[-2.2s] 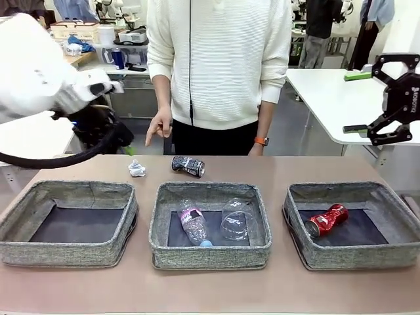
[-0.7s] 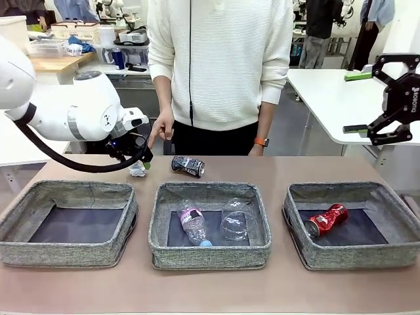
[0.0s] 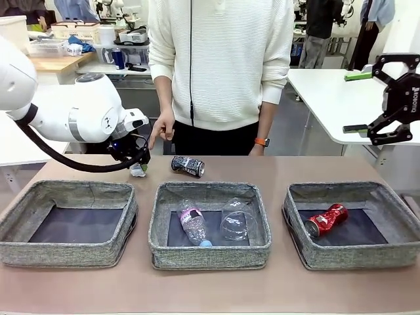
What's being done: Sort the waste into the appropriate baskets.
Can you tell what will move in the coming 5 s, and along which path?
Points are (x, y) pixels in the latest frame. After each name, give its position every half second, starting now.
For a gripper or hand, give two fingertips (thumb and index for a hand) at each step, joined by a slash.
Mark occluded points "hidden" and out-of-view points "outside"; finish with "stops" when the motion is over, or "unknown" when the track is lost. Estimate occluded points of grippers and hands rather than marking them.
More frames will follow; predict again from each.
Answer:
crumpled white paper: (137, 169) (140, 171) (142, 169) (123, 156) (93, 152) (87, 154) (112, 154) (153, 125) (196, 90) (231, 63) (229, 67)
hand on the left: (169, 139)/(150, 149) (169, 139)/(149, 149) (168, 139)/(148, 149) (168, 140)/(160, 148) (165, 151)/(163, 158) (162, 156)/(157, 164) (160, 157)/(156, 165) (166, 157)/(162, 165) (174, 157)/(170, 165) (181, 157)/(176, 165) (180, 157)/(175, 165)
hand on the right: (249, 157)/(253, 165) (249, 157)/(252, 165) (248, 157)/(251, 165) (244, 157)/(248, 165) (238, 156)/(241, 164) (235, 156)/(238, 164) (235, 156)/(239, 164) (240, 156)/(244, 164) (246, 156)/(250, 164) stops
robot's left gripper: (139, 168)/(136, 167) (139, 169)/(134, 168) (136, 169)/(136, 168) (122, 153)/(122, 153) (79, 146)/(78, 146) (75, 152)/(74, 152) (94, 155)/(94, 155) (141, 125)/(140, 124) (195, 83)/(194, 83) (221, 62)/(220, 62) (219, 66)/(218, 66)

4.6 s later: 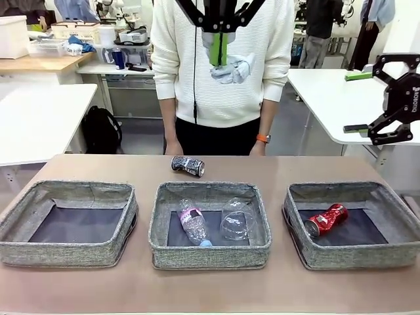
crumpled white paper: (230, 65) (229, 67) (228, 68) (228, 68) (228, 68) (228, 68) (228, 68) (158, 59) (123, 94) (87, 130) (51, 165)
hand on the left: (182, 157)/(177, 165) (180, 157)/(175, 165) (178, 157)/(173, 165) (182, 138)/(187, 142) (139, 138)/(118, 152) (131, 142)/(100, 154) (131, 142)/(100, 156) stops
robot's left gripper: (220, 64)/(219, 64) (218, 65)/(217, 65) (217, 66)/(217, 66) (217, 66)/(216, 66) (217, 66)/(216, 66) (217, 66)/(216, 66) (217, 66)/(216, 66) (151, 58)/(150, 58) (46, 113)/(45, 113) (29, 158)/(28, 158) (34, 162)/(33, 162)

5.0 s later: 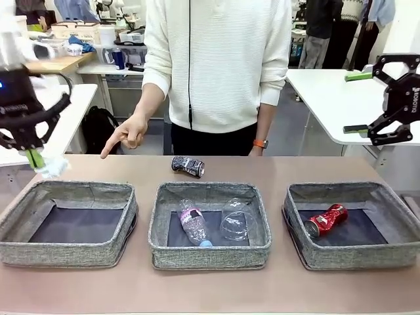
crumpled white paper: (51, 165) (58, 178) (65, 212) (66, 233) (61, 237) stops
hand on the left: (131, 144)/(102, 158) (132, 145)/(103, 159) (131, 145)/(102, 159) (142, 143)/(125, 153) (161, 138)/(164, 143) (163, 156)/(159, 164) (159, 157)/(155, 165) (167, 157)/(163, 165) (173, 157)/(169, 165) (183, 142)/(181, 153) (192, 129)/(186, 146)
hand on the right: (249, 158)/(252, 167) (248, 158)/(251, 167) (247, 158)/(250, 166) (242, 157)/(246, 166) (236, 157)/(240, 165) (233, 157)/(236, 165) (235, 157)/(238, 165) (241, 157)/(245, 165) (246, 158)/(250, 166) stops
robot's left gripper: (34, 162)/(33, 162) (49, 183)/(49, 183) (61, 175)/(30, 181) (61, 175)/(32, 181) (71, 153)/(37, 176) (19, 90)/(12, 139) (20, 79)/(13, 125) stops

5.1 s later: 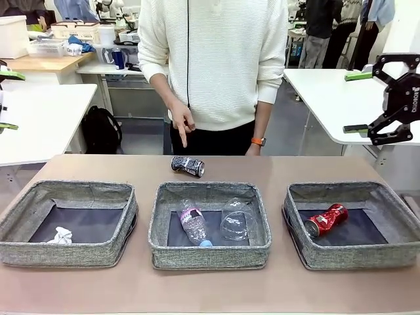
robot's left gripper: (22, 80)/(16, 126) (24, 81)/(17, 127) (118, 113)/(108, 143) (155, 128)/(150, 128) (162, 146)/(163, 123) (164, 146)/(164, 122) (162, 148)/(163, 124) (183, 152)/(189, 131) (190, 162)/(199, 143) (189, 169)/(200, 152) (188, 172)/(198, 155)

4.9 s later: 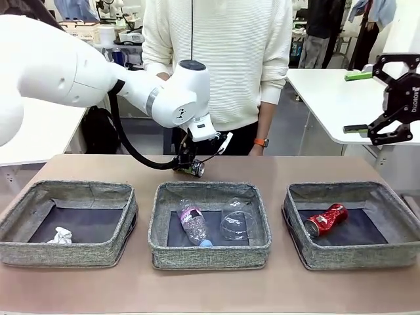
dented black can: (188, 166) (188, 166) (188, 166) (187, 166) (186, 166) (190, 151) (193, 136) (195, 131) (195, 123) (195, 107) (206, 77)
hand on the left: outside outside outside outside outside outside (175, 155)/(171, 163) (165, 156)/(161, 164) (159, 157)/(155, 165) (161, 157)/(157, 165) (169, 157)/(165, 165)
hand on the right: (249, 157)/(253, 165) (249, 157)/(252, 165) (248, 157)/(251, 165) (248, 157)/(251, 165) (247, 157)/(251, 165) (244, 157)/(247, 165) (240, 157)/(244, 165) (236, 157)/(240, 165) (235, 157)/(239, 165) (237, 157)/(241, 165) (243, 157)/(247, 165)
robot's left gripper: (188, 171)/(199, 154) (187, 174)/(197, 158) (187, 176)/(197, 160) (190, 172)/(193, 167) (191, 171)/(192, 169) (190, 175)/(194, 168) (207, 149)/(207, 142) (210, 131)/(200, 128) (210, 137)/(200, 133) (204, 123)/(188, 121) (223, 81)/(201, 80)

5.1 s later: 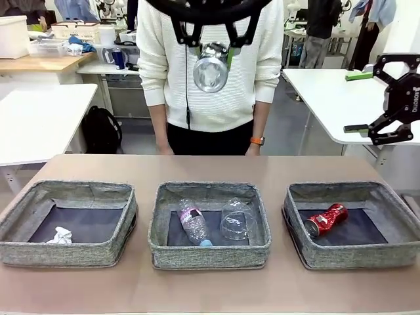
dented black can: (212, 67) (216, 57) (217, 57) (217, 57) (217, 57) (217, 57) (217, 57) (217, 57) (240, 61) (300, 125) (318, 200)
hand on the right: (245, 157)/(249, 165) (249, 157)/(253, 165) (249, 157)/(253, 165) (248, 157)/(251, 165) (256, 153)/(261, 160) (278, 142)/(286, 147) (290, 144)/(312, 156) (290, 144)/(317, 157) (293, 143)/(321, 155) (295, 143)/(324, 156) outside
robot's left gripper: (227, 74)/(204, 73) (234, 62)/(212, 61) (236, 63)/(213, 62) (236, 63)/(213, 62) (236, 63)/(213, 62) (236, 63)/(213, 62) (236, 63)/(213, 62) (236, 63)/(213, 62) (257, 64)/(235, 65) (326, 126)/(305, 127) (337, 193)/(318, 192)
robot's right gripper: (345, 128)/(345, 80) (345, 128)/(345, 80) (345, 128)/(345, 80) (345, 128)/(345, 80) (345, 128)/(345, 80) (345, 128)/(345, 80) (345, 128)/(345, 80) (345, 128)/(345, 80) (364, 140)/(362, 93) outside outside

